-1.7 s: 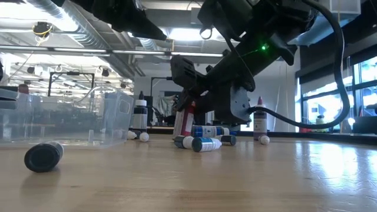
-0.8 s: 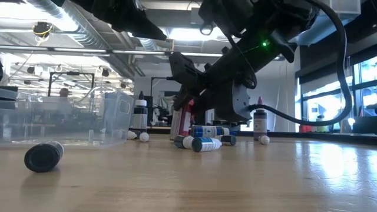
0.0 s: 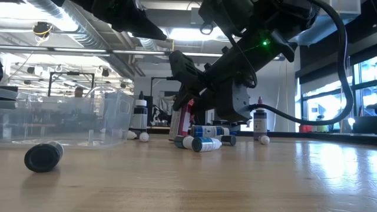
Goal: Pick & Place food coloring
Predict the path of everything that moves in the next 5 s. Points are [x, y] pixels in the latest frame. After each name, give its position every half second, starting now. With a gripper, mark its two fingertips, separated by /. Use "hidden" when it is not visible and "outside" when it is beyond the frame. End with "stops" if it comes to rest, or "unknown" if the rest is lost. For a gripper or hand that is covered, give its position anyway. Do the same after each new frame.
robot's left gripper: [166, 38]/[162, 35] [166, 38]/[162, 35] [166, 39]/[162, 35] [166, 39]/[162, 34] [167, 52]/[168, 45] [180, 73]/[181, 67] [186, 86]/[188, 82] [186, 98]/[187, 96] [185, 100]/[185, 99] stops
robot's right gripper: [187, 114]/[174, 109] [190, 116]/[172, 110] [192, 115]/[169, 103] [193, 100]/[169, 69] [218, 88]/[193, 73] [235, 64]/[218, 58] [237, 67]/[225, 61] stops

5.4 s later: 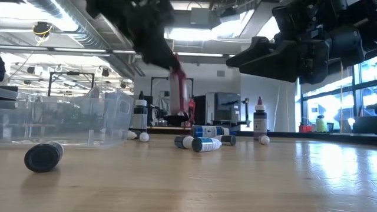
red food coloring bottle: [178, 90] [121, 59] [76, 86] [64, 94] [52, 102] [39, 110] stops
robot's left gripper: [178, 70]/[178, 67] [125, 45]/[125, 38] [83, 69]/[85, 65] [59, 68]/[62, 65] [46, 85]/[51, 84] [44, 91]/[49, 91] [48, 85]/[52, 85] [83, 58]/[87, 57] [120, 55]/[126, 53] [147, 51]/[150, 50] [142, 79]/[148, 78]

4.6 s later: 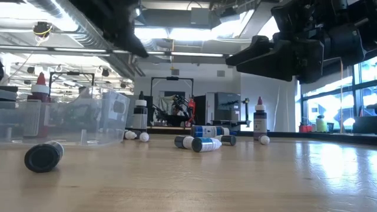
black food coloring bottle: [140, 117] [140, 117] [140, 117] [140, 117] [139, 117] [135, 98] [131, 75] [96, 77] [79, 85] [68, 96] [66, 99]
robot's left gripper: [145, 58]/[148, 58] [145, 81]/[150, 79] [142, 90]/[148, 89] [144, 104]/[149, 104] [143, 107]/[147, 108] [146, 102]/[149, 102] [136, 66]/[138, 62] [106, 62]/[106, 58] [87, 75]/[88, 72] [78, 85]/[80, 83] [76, 86]/[79, 84]

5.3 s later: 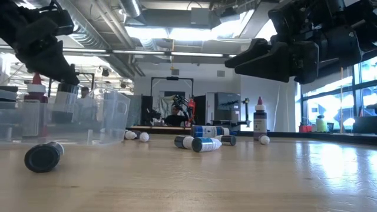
black food coloring bottle: [65, 99] [75, 82] [84, 65] [75, 73] [60, 94] [59, 102] [58, 107] [58, 110] stops
robot's left gripper: [77, 86]/[78, 84] [84, 72]/[85, 68] [102, 36]/[101, 30] [86, 60]/[90, 59] [69, 73]/[76, 75] [67, 82]/[75, 85] [68, 84]/[75, 88] [67, 84]/[77, 88] [65, 80]/[75, 85] [63, 71]/[74, 78] [78, 57]/[88, 60]

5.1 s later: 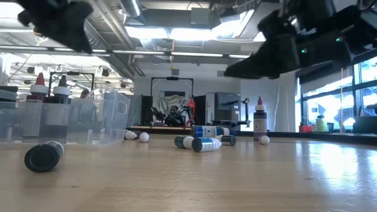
purple food coloring bottle: [260, 121] [260, 121] [260, 121] [260, 121] [260, 121] [260, 121] [260, 121] [256, 116] [232, 96] [190, 62] [156, 48]
robot's left gripper: [81, 50]/[91, 53] [106, 22]/[111, 17] outside [127, 15]/[119, 5] [118, 17]/[110, 7] [118, 21]/[111, 9] [118, 23]/[110, 12] [118, 23]/[110, 12] [118, 23]/[110, 12] [118, 25]/[111, 13] [121, 26]/[115, 13]
robot's right gripper: [225, 73]/[223, 76] [206, 69]/[208, 74] [218, 65]/[221, 69] [246, 82]/[252, 81] [247, 84]/[257, 85] [253, 101]/[263, 100] [255, 111]/[263, 110] [258, 111]/[261, 110] [226, 73]/[229, 75] [183, 36]/[184, 38] [165, 34]/[165, 37]

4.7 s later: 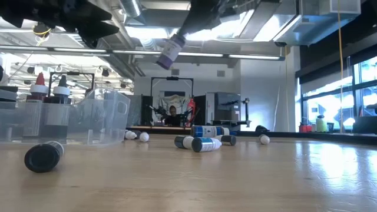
purple food coloring bottle: [173, 49] [145, 47] [142, 51] [142, 53] [138, 49] [133, 44] [130, 42] [131, 41] [131, 43] [118, 38] [105, 44]
robot's left gripper: [119, 30]/[112, 18] [123, 30]/[117, 18] [137, 35]/[130, 23] [142, 35]/[135, 24] [146, 40]/[139, 27] [146, 42]/[140, 27] [144, 37]/[138, 27] [143, 37]/[138, 28] [143, 39]/[140, 33] [128, 32]/[129, 28] [112, 37]/[118, 34]
robot's right gripper: [180, 35]/[180, 38] [157, 31]/[157, 35] [152, 34]/[152, 38] [153, 35]/[153, 39] [152, 32]/[151, 36] [145, 24]/[145, 29] [143, 23]/[143, 27] [143, 22]/[143, 26] [147, 6]/[146, 11] [172, 12]/[172, 18] [181, 32]/[181, 37]

